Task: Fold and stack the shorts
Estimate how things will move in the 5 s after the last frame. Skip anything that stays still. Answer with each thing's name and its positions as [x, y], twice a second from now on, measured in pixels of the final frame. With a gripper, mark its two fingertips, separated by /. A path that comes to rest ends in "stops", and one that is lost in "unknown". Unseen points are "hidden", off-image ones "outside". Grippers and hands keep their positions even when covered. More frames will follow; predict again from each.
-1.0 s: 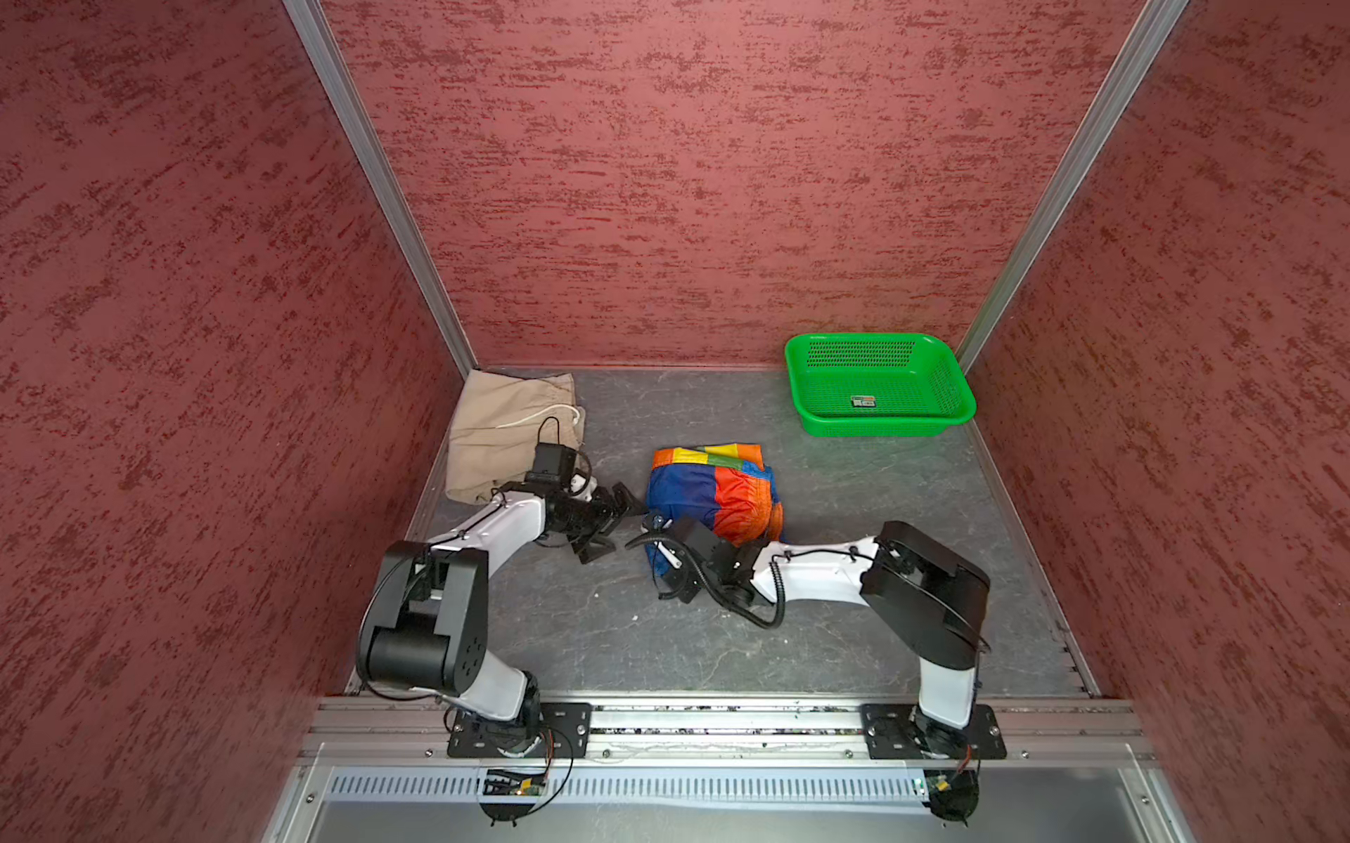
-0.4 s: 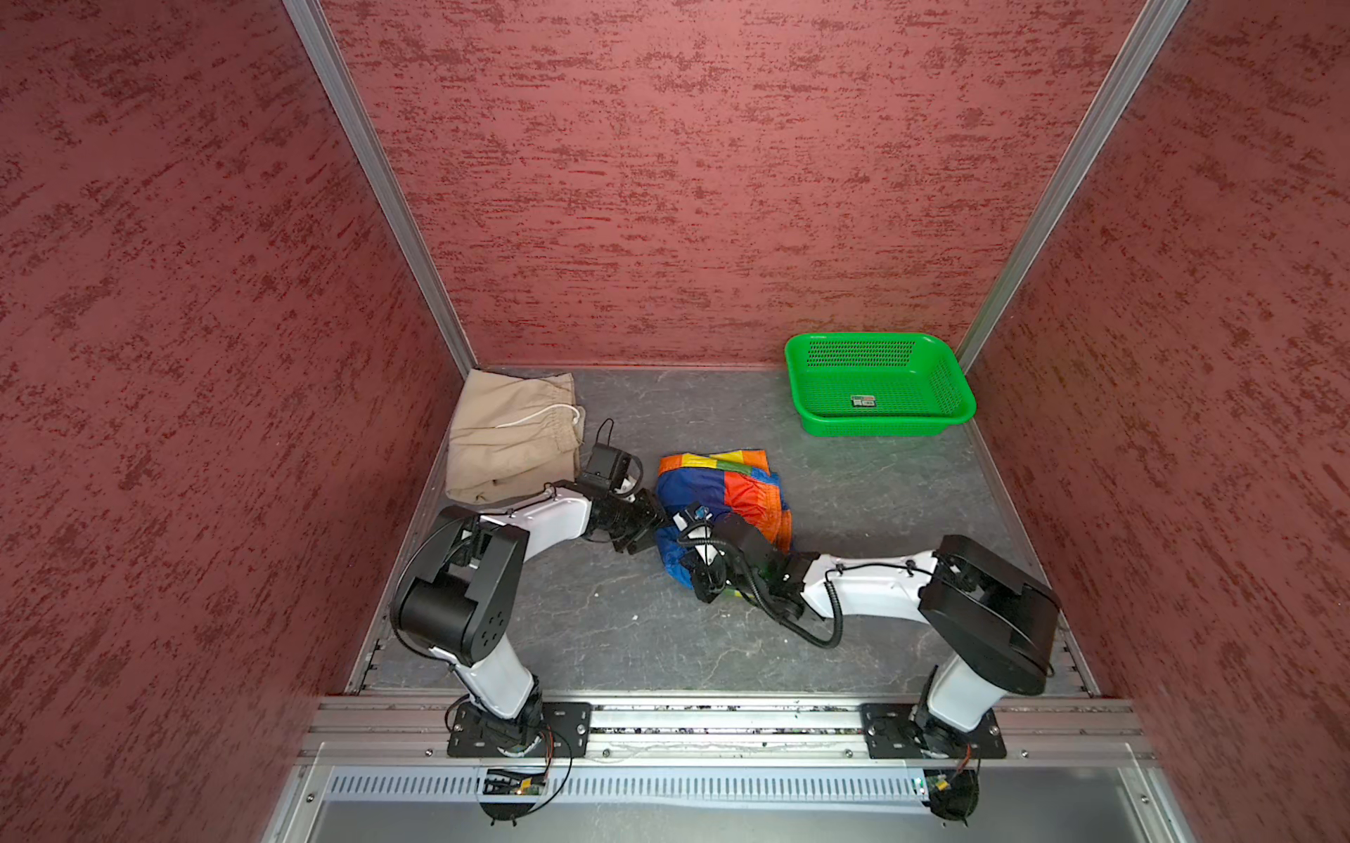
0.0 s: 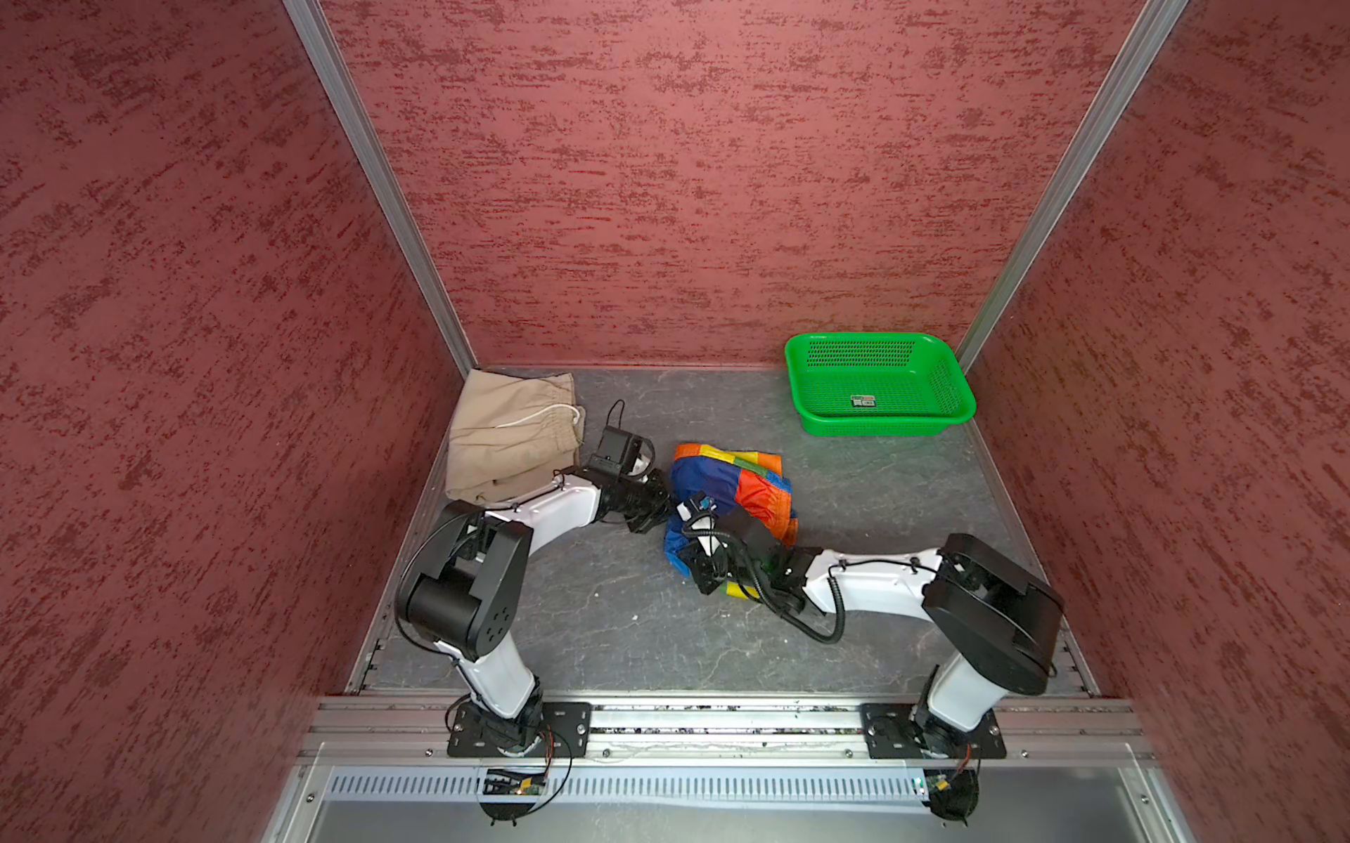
rainbow-colored shorts: [730, 510] [678, 467] [632, 434] [591, 418] [559, 435] [554, 439] stops
robot's left gripper: [683, 509]/[684, 509] [643, 453]/[644, 453] [598, 409]/[599, 408] [563, 387]/[563, 386] [498, 412]/[526, 394] [467, 435]/[496, 403] [549, 452]/[553, 447] [550, 479]/[552, 477] [515, 422]/[558, 392] [476, 441]/[523, 409] [506, 478]/[557, 464]
robot's right gripper: [676, 556]/[681, 552] [689, 528]/[716, 510] [733, 512]/[756, 501] [731, 516]/[752, 508] [726, 522]/[745, 515] [724, 533]/[742, 526] [721, 530]/[740, 524] [719, 530]/[738, 525] [756, 457]/[804, 450] [853, 451]/[910, 460] [882, 475]/[936, 487]

